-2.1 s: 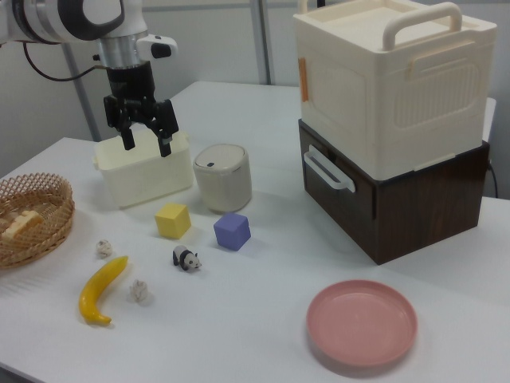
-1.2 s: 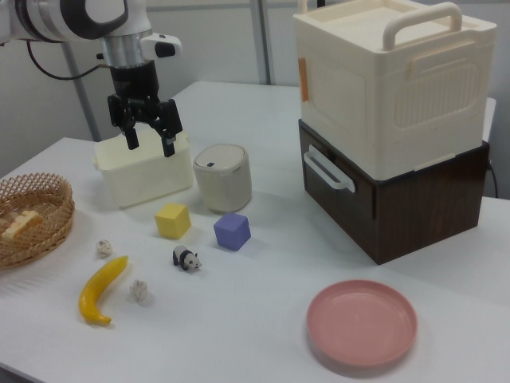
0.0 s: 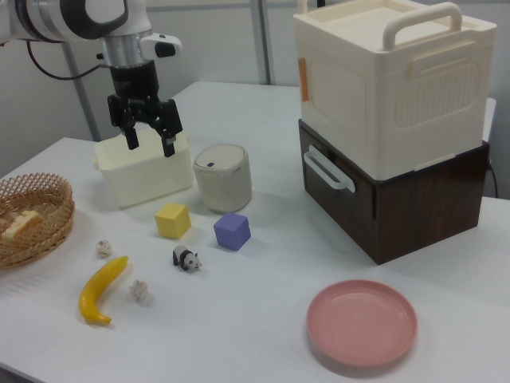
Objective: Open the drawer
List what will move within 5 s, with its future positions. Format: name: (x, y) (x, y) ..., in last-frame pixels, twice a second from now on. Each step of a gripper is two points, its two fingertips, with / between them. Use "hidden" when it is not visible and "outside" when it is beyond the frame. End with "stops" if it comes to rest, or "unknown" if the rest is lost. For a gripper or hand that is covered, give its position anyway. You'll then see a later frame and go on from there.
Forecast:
gripper: (170, 155)/(137, 149) (170, 155)/(137, 149) (170, 155)/(137, 149) (170, 155)/(136, 150) (170, 155)/(136, 150) (170, 155)/(136, 150) (180, 160)/(139, 160) (231, 156)/(192, 167) (280, 157)/(244, 177) (320, 164)/(291, 190) (322, 165)/(296, 193)

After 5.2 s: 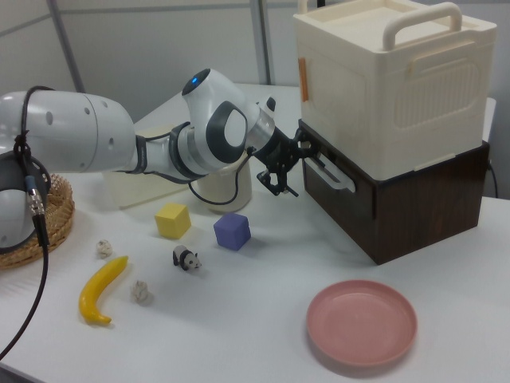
dark wooden drawer with white handle: (371, 164) (371, 164) (370, 164) (368, 164) (358, 167) (339, 173) (323, 178) (320, 182) stops
gripper: (322, 166)/(298, 193) (324, 167)/(303, 193) (323, 170)/(310, 186) (321, 172)/(317, 177) (319, 172)/(314, 177) (295, 179)/(291, 184) (273, 184)/(268, 189) (276, 177)/(258, 194) (260, 171)/(227, 191) (224, 168)/(189, 176) (199, 171)/(164, 173)

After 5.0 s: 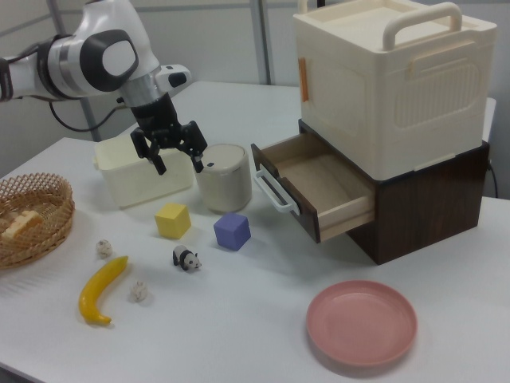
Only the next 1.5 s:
gripper: (201, 171)/(166, 174) (185, 159)/(151, 158) (181, 156)/(146, 154) (173, 155)/(140, 149)

